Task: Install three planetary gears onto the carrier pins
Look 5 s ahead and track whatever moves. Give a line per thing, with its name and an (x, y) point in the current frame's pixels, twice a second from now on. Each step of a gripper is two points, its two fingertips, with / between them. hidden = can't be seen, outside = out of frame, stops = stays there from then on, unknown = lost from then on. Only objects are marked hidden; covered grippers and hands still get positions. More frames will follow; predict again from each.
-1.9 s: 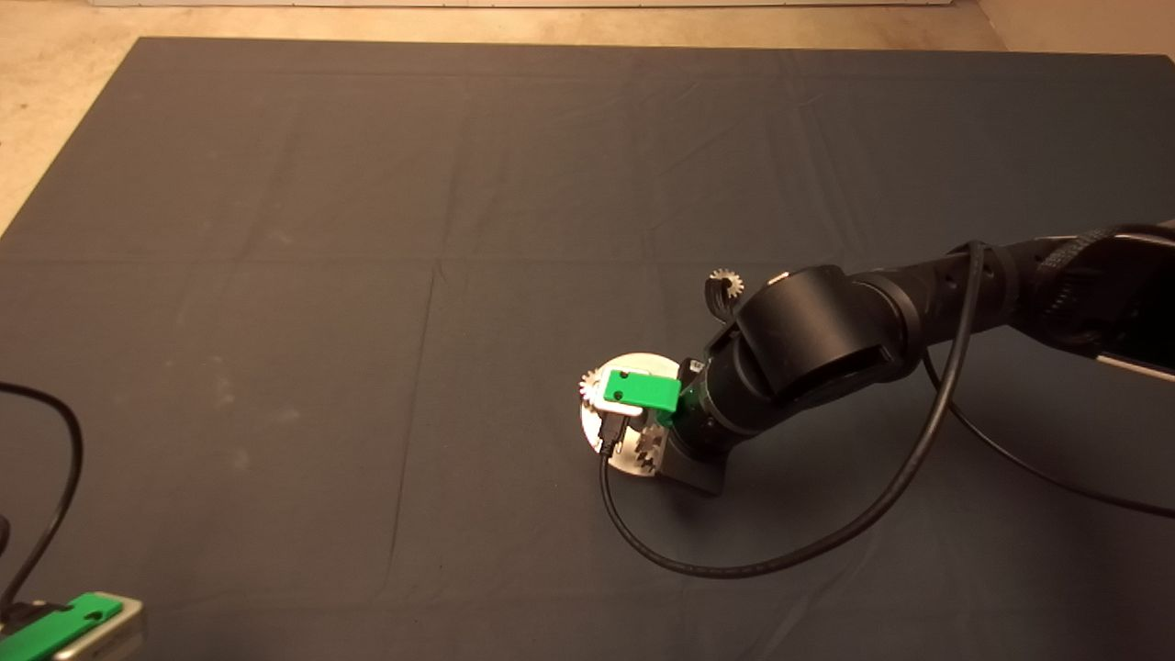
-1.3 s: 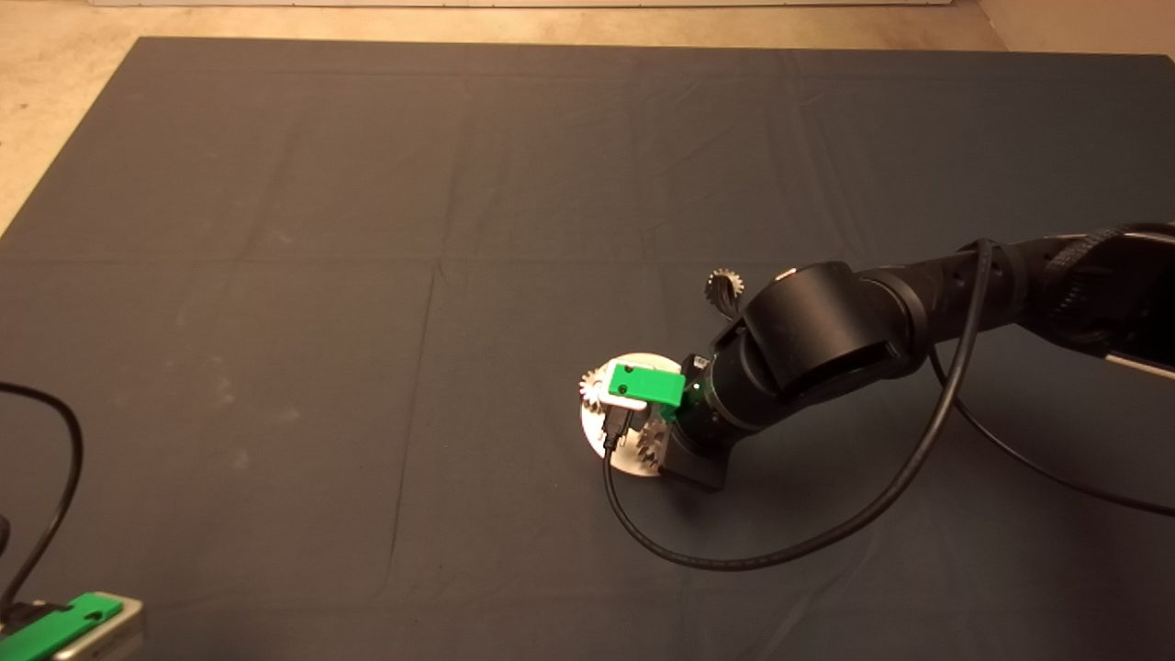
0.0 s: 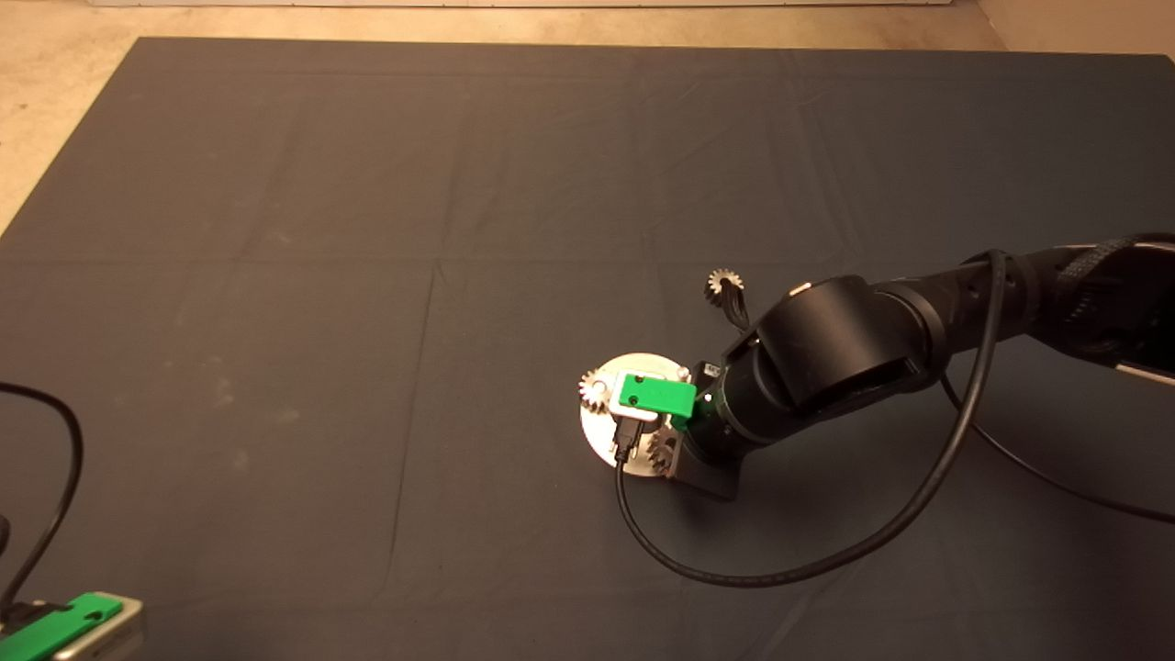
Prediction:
small steel gear: (665, 450) (655, 463) (650, 462) (645, 461) (645, 461) (646, 461) (646, 461) (647, 464) stops
robot's right gripper: (673, 470)/(680, 441) (660, 482)/(666, 452) (658, 480)/(664, 450) (652, 481)/(659, 451) (653, 480)/(659, 450) (654, 480)/(660, 450) (654, 481)/(660, 450) (654, 483)/(661, 449) (654, 487)/(662, 446) (665, 486)/(675, 434) (678, 424)/(707, 369)

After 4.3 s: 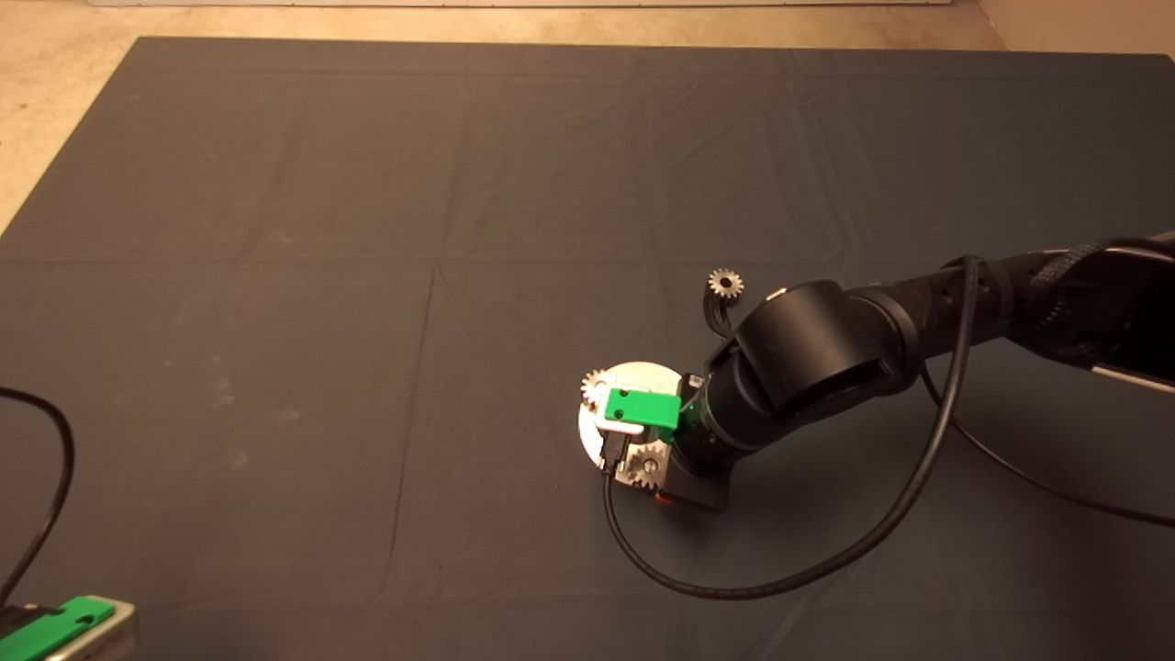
robot's right gripper: (661, 491)/(669, 445) (666, 445)/(685, 387) (693, 391)/(734, 350) (711, 355)/(764, 327) (722, 316)/(786, 293) (724, 300)/(790, 282) (714, 303)/(780, 285) (716, 305)/(783, 288) (715, 318)/(781, 307) (698, 309)/(762, 303) (699, 302)/(761, 299)

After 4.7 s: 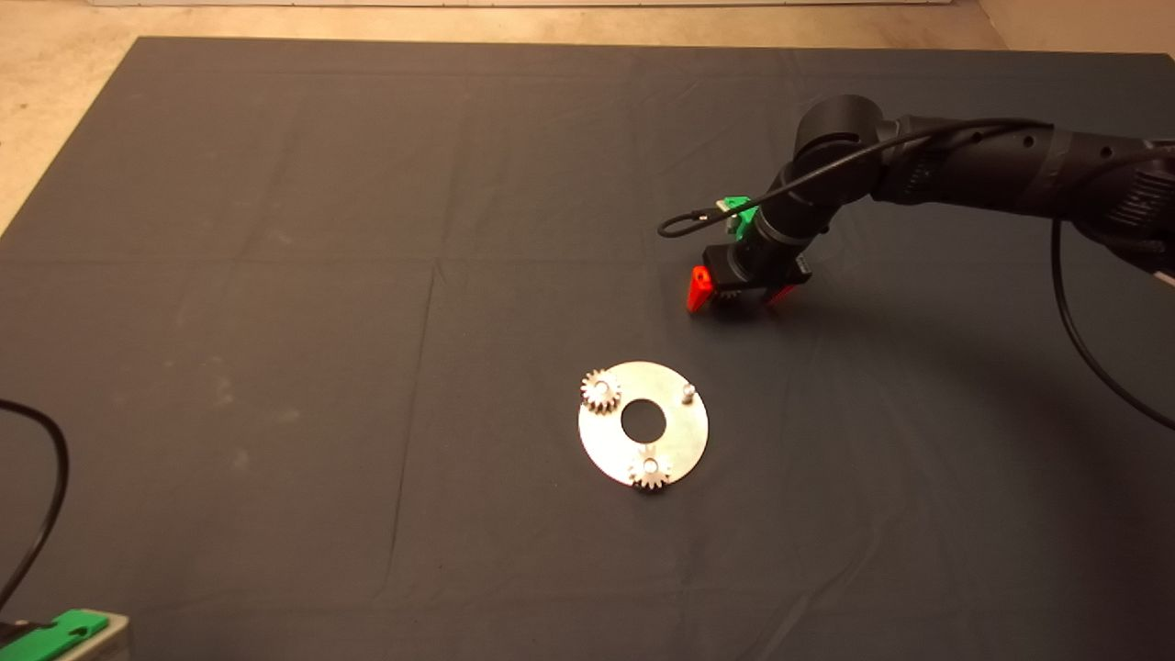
small steel gear: (725, 285) (725, 285) (725, 285) (725, 285) (725, 285) (726, 285) (727, 288) (728, 291) (722, 293) (708, 294) (695, 304)
robot's right gripper: (696, 307)/(760, 302) (701, 300)/(762, 298) (705, 302)/(758, 296) (693, 287)/(738, 283) (698, 289)/(738, 284) (703, 289)/(736, 285) (707, 289)/(735, 286) (710, 291)/(736, 288) (705, 304)/(730, 298) (713, 278)/(741, 269) (681, 305)/(708, 294)

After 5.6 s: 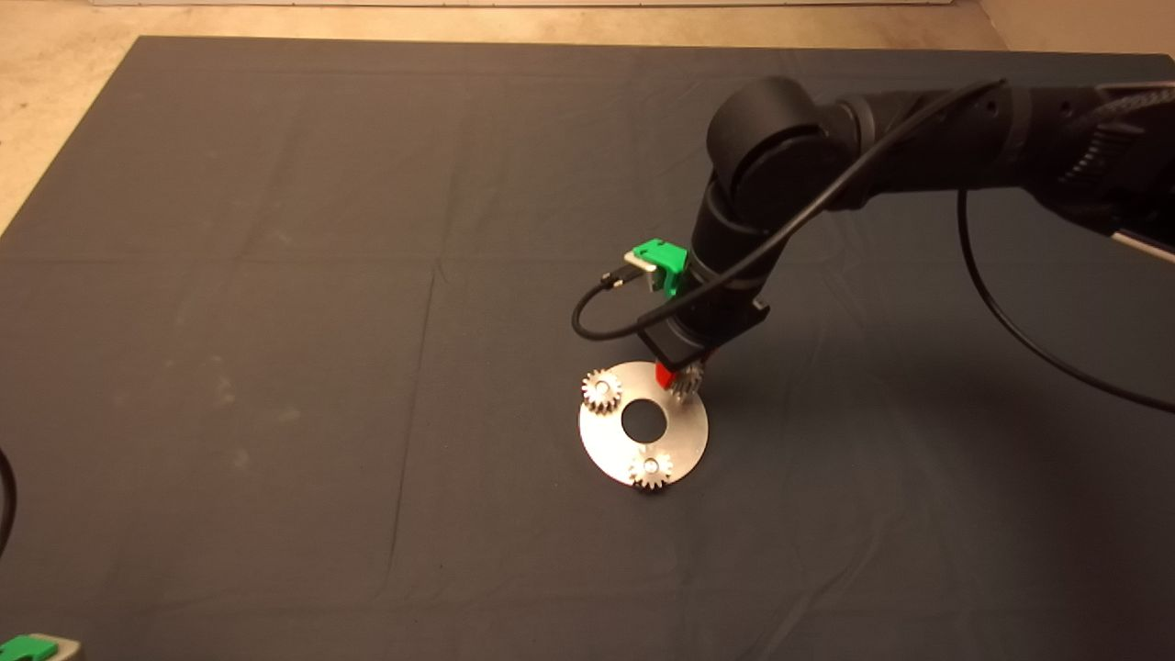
small steel gear: (683, 380) (691, 393) (699, 406) (698, 399) (697, 393) (696, 387) stops
robot's right gripper: (667, 379)/(694, 364) (675, 414)/(701, 399) (683, 410)/(708, 395) (684, 402)/(708, 385) (682, 389)/(705, 373) (681, 385)/(704, 369) (680, 386)/(703, 370) stops

